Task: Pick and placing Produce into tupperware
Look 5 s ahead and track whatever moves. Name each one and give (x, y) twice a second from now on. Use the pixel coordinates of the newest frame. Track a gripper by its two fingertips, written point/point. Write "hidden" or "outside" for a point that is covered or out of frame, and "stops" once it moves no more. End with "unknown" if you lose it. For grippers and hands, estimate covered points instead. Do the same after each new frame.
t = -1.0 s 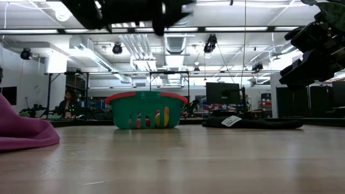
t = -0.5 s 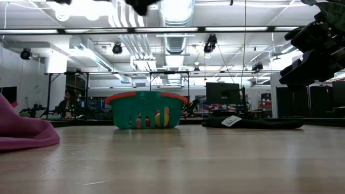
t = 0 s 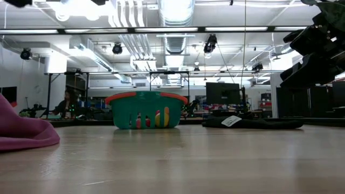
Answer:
robot's left gripper: outside outside (94, 26)/(94, 26) (83, 33)/(83, 33) (84, 51)/(84, 51) (83, 51)/(83, 51) (82, 52)/(82, 52) (83, 54)/(83, 54) (84, 57)/(84, 57) (84, 60)/(84, 60) (85, 61)/(85, 61)
robot's right gripper: (282, 87)/(282, 87) (282, 87)/(282, 87) (281, 84)/(281, 84) (278, 79)/(278, 79) (271, 60)/(271, 60) (269, 47)/(269, 47) (277, 46)/(277, 46) stops

